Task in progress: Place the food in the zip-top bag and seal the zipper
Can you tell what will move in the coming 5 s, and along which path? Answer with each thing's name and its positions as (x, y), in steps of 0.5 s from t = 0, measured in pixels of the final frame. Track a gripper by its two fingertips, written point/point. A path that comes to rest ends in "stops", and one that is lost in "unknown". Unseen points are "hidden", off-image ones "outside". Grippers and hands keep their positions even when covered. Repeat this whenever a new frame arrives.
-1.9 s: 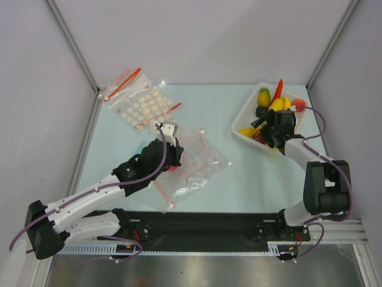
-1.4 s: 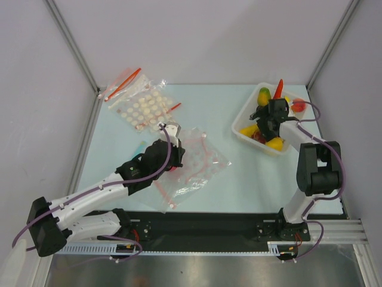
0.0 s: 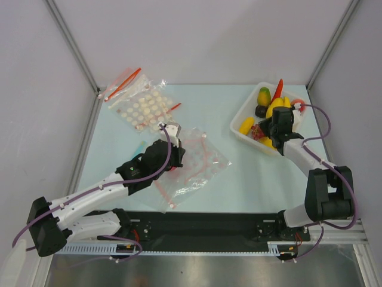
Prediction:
bunch of red grapes: (258, 132) (256, 127) (239, 135) (221, 146) (206, 153) (198, 156) (189, 160) (183, 166) stops
robot's left gripper: (184, 150)/(184, 150) (184, 150)/(184, 150) (186, 151)/(186, 151) (192, 155)/(192, 155) (195, 157)/(195, 157) (190, 154)/(190, 154) (180, 147)/(180, 147) (177, 146)/(177, 146) (182, 147)/(182, 147) stops
robot's right gripper: (261, 123)/(262, 123) (265, 113)/(265, 113) (249, 113)/(249, 113) (225, 127)/(225, 127) (205, 134)/(205, 134) (201, 135)/(201, 135) (193, 145)/(194, 143) (201, 137)/(210, 132) (239, 121)/(250, 127) (242, 122)/(252, 133) (241, 125)/(246, 132)

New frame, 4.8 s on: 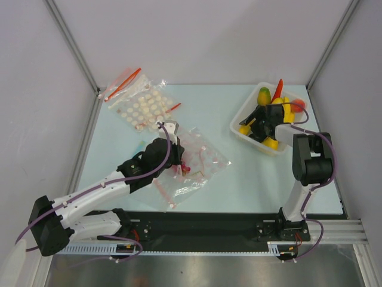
bunch of red grapes: (182, 167) (182, 167) (182, 167) (184, 165) (187, 159) (188, 159) (191, 161) (189, 162) stops
long yellow squash: (247, 126) (251, 122) (247, 118) (221, 121) (203, 140) (194, 152) (195, 153) (188, 156) (180, 159) (174, 161) (174, 161)
robot's left gripper: (183, 148)/(183, 148) (183, 148)/(183, 148) (183, 148)/(183, 148) (185, 146)/(185, 146) (184, 137)/(184, 137) (181, 136)/(181, 136) (190, 144)/(190, 144) (184, 140)/(184, 140) stops
robot's right gripper: (241, 123)/(250, 135) (239, 126)/(242, 131) (255, 117)/(258, 121) (219, 124)/(224, 123) (203, 148)/(207, 145) (196, 159)/(200, 156) (195, 154)/(202, 150) (201, 145)/(216, 138) (249, 123)/(267, 130) (261, 128)/(278, 141) (262, 136)/(273, 144)

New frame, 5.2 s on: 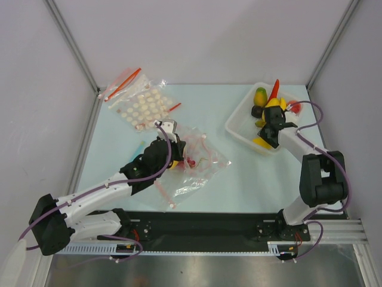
long yellow squash: (174, 161) (173, 162) (173, 162) (173, 163) (175, 165) (186, 167) (172, 164) stops
yellow pear: (263, 142) (252, 132) (222, 141) (202, 151) (196, 153) (198, 151) (191, 160) stops
robot's left gripper: (184, 142)/(184, 142) (185, 142)/(185, 142) (185, 143)/(185, 143) (187, 145)/(187, 145) (193, 149)/(193, 149) (190, 145)/(190, 145) (180, 141)/(180, 141) (181, 141)/(181, 141) stops
robot's right gripper: (265, 136)/(272, 142) (266, 125)/(273, 132) (218, 136)/(227, 132) (200, 151)/(209, 144) (195, 152)/(203, 145) (195, 146)/(212, 137) (216, 128)/(232, 124) (248, 121)/(267, 127) (252, 114)/(271, 119) (263, 106)/(281, 111) (268, 85)/(284, 89)

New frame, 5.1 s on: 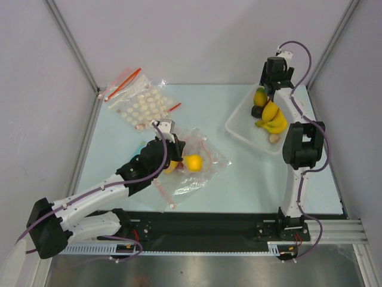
bunch of red grapes: (180, 165) (180, 165) (180, 165) (180, 165) (180, 167) (180, 169) (185, 172) (184, 177) (181, 179) (180, 178) (179, 176)
long yellow squash: (172, 164) (172, 164) (172, 164) (172, 164) (171, 164) (173, 166) (181, 170) (178, 181) (171, 187) stops
yellow pear: (193, 162) (193, 162) (193, 162) (193, 162) (193, 167) (193, 172) (200, 178) (201, 175) (193, 174) (196, 179) (194, 176)
carrot with green leaves: (273, 94) (272, 96) (273, 102) (263, 101) (232, 142) (202, 162) (202, 162) (194, 164) (184, 167) (187, 170) (186, 167)
clear zip-top bag with pink zipper: (190, 160) (190, 160) (190, 160) (190, 160) (190, 161) (189, 162) (190, 165) (188, 167) (183, 169) stops
yellow mango: (270, 111) (270, 111) (266, 115) (253, 121) stops
green-orange papaya: (260, 97) (260, 97) (262, 99) (263, 105) stops
robot's left gripper: (184, 142)/(184, 142) (185, 142)/(185, 142) (185, 142)/(185, 142) (185, 142)/(185, 142) (188, 146)/(188, 146) (193, 151)/(193, 151) (197, 157)/(197, 157) (194, 157)/(194, 157) (184, 152)/(184, 152) (184, 150)/(184, 150) (178, 147)/(178, 147)
robot's right gripper: (269, 81)/(284, 84) (274, 88)/(279, 89) (279, 86)/(283, 87) (274, 80)/(280, 82) (244, 128)/(248, 127) (205, 152)/(208, 148) (206, 155)/(209, 151) (196, 158)/(199, 154) (183, 168)/(193, 152) (195, 154)/(206, 142) (202, 149)/(211, 142)

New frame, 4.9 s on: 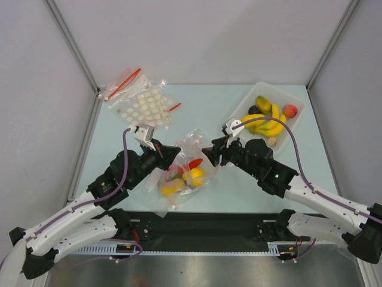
bunch of red grapes: (179, 176) (177, 174) (178, 173) (182, 173) (187, 175) (191, 176) stops
long yellow squash: (173, 187) (171, 185) (174, 184) (178, 183) (180, 182) (184, 185) (184, 187) (184, 186) (185, 186) stops
yellow pear: (195, 177) (192, 173) (193, 172) (197, 172) (205, 174) (213, 176) (214, 176) (214, 177) (214, 179) (213, 180) (213, 182)
carrot with green leaves: (187, 167) (183, 164) (187, 163) (193, 161) (200, 164) (207, 165) (207, 165) (206, 165) (205, 167) (205, 169) (204, 171)
clear zip-top bag with pink zipper: (184, 168) (183, 167) (186, 166) (190, 165) (195, 167) (202, 169) (202, 169) (202, 169) (202, 170) (203, 172) (203, 173)
robot's left gripper: (179, 147)/(179, 147) (172, 144)/(172, 144) (191, 150)/(192, 150) (188, 149)/(201, 157) (185, 149)/(200, 154) (187, 147)/(202, 153) (185, 144)/(201, 150) (185, 142)/(202, 148) (186, 142)/(202, 150) (188, 141)/(201, 152) (196, 141)/(207, 154)
robot's right gripper: (203, 149)/(212, 141) (201, 154)/(206, 151) (208, 152)/(208, 152) (208, 148)/(212, 146) (211, 144)/(222, 141) (223, 137)/(238, 135) (231, 138)/(241, 139) (228, 147)/(230, 147) (222, 147)/(222, 147) (223, 148)/(223, 148) (215, 155)/(215, 155)

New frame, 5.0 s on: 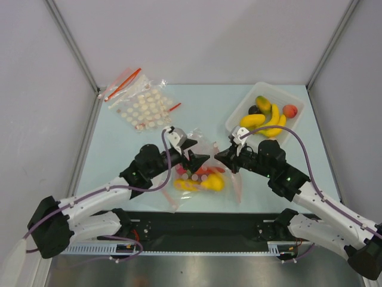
bunch of red grapes: (194, 177) (194, 177) (195, 178) (195, 178) (195, 179) (195, 180) (195, 181) (196, 181) (201, 181) stops
yellow pear: (213, 182) (213, 183) (214, 183) (214, 185) (214, 188) (214, 190) (213, 191) (214, 189) (217, 189) stops
carrot with green leaves: (204, 171) (204, 171) (204, 172) (205, 174) (205, 176) (205, 178) (204, 179) (206, 178) (211, 176) (215, 175) (215, 175)
robot's left gripper: (197, 142)/(209, 155) (211, 145)/(216, 156) (215, 153)/(215, 153) (218, 157)/(218, 157) (215, 158)/(215, 158) (215, 160)/(215, 160) (215, 160)/(215, 160) (214, 159)/(215, 160) (214, 154)/(218, 161) (217, 153)/(223, 166) (217, 154)/(224, 167)
robot's right gripper: (215, 156)/(215, 156) (216, 158)/(216, 158) (220, 152)/(221, 152) (222, 155)/(232, 144) (216, 151)/(226, 141) (215, 151)/(223, 145) (213, 153)/(214, 151) (219, 151)/(219, 151) (221, 148)/(228, 144) (242, 148)/(252, 148) (237, 150)/(242, 150)

